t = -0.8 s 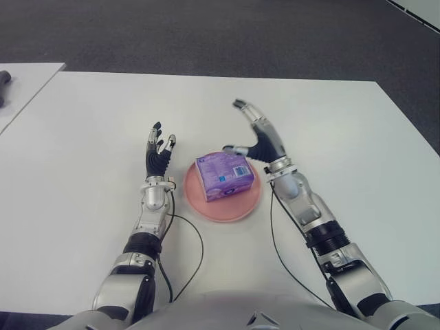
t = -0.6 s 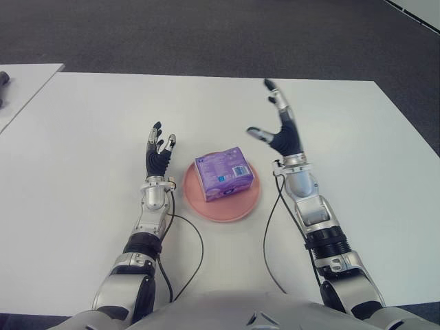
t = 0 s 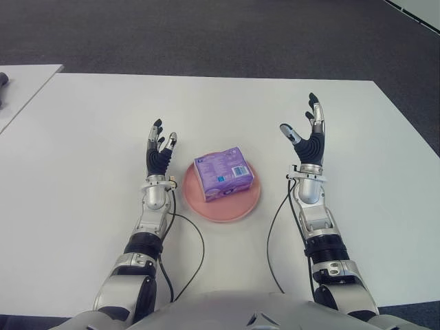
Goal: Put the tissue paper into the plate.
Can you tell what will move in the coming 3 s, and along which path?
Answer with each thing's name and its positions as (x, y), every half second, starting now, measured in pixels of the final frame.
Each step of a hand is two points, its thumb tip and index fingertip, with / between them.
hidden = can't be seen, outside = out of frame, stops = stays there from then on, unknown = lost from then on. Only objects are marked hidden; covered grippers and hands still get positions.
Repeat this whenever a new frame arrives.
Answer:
right robot hand: (282, 126)/(311, 94) (282, 123)/(312, 94) (283, 122)/(312, 94) (282, 122)/(311, 94) (277, 135)/(298, 118) (275, 144)/(290, 134) (276, 144)/(291, 133)

